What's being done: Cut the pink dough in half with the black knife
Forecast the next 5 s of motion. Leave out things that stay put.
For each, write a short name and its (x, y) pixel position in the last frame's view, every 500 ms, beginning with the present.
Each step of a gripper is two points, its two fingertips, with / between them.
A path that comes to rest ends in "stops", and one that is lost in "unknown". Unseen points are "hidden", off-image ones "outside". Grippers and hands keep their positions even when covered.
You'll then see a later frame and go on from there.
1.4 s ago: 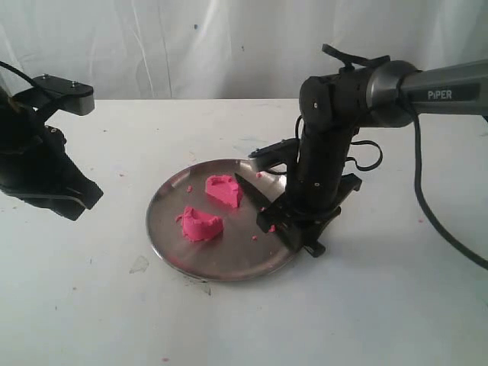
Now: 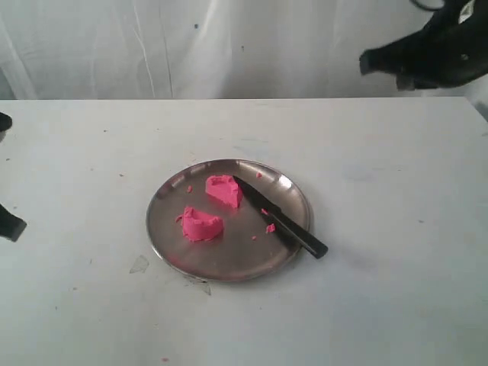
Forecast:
robot's right gripper: (401, 86)/(401, 86) outside outside outside outside outside outside stops

